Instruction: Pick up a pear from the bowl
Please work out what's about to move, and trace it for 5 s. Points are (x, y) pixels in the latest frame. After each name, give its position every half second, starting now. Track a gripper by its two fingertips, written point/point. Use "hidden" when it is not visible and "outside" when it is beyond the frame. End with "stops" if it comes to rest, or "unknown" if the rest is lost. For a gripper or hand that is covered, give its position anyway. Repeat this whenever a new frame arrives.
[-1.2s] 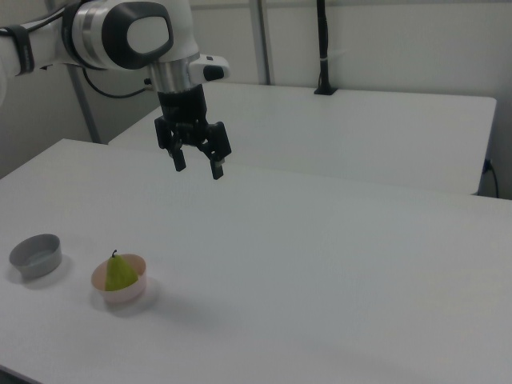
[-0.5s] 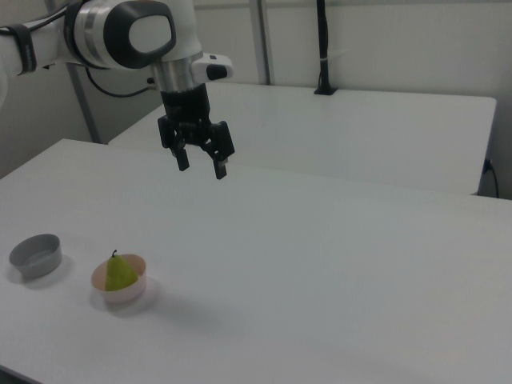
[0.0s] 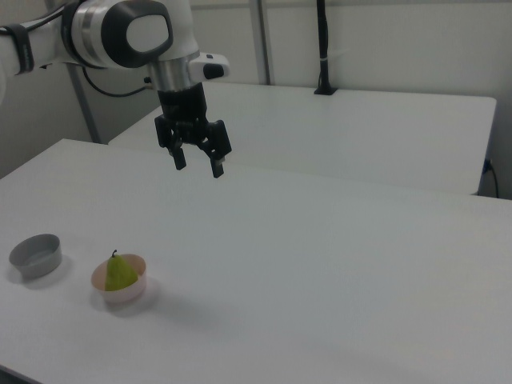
green pear: (121, 274) (121, 274) (121, 274) (121, 274) (121, 274) (121, 274) (121, 274) (119, 265) (116, 256) (137, 239) (161, 221)
gripper: (219, 176)/(184, 169) (179, 165)/(143, 163) (141, 161)/(103, 162) (129, 199)/(90, 201) (135, 242)/(94, 247) (136, 265)/(98, 272) (136, 275)/(104, 281) (133, 276)/(107, 281) (130, 259)/(104, 264) (122, 227)/(95, 232) (152, 209)/(126, 213)

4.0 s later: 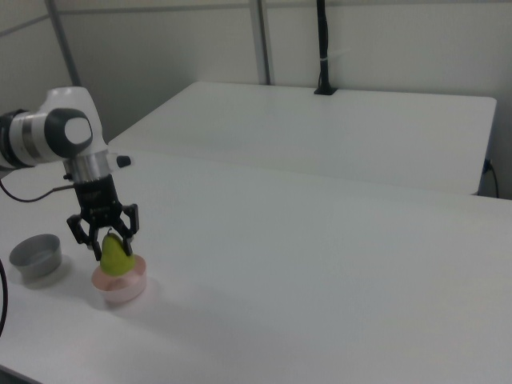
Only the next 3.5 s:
green pear: (116, 255) (140, 237) (163, 219) (186, 203) (194, 220) (202, 236) (204, 241) (205, 246)
gripper: (129, 256)/(103, 261) (122, 225)/(95, 231) (158, 209)/(132, 212) (198, 205)/(173, 206) (207, 218)/(183, 219) (214, 238)/(190, 238) (216, 246)/(191, 246) (221, 237)/(186, 237)

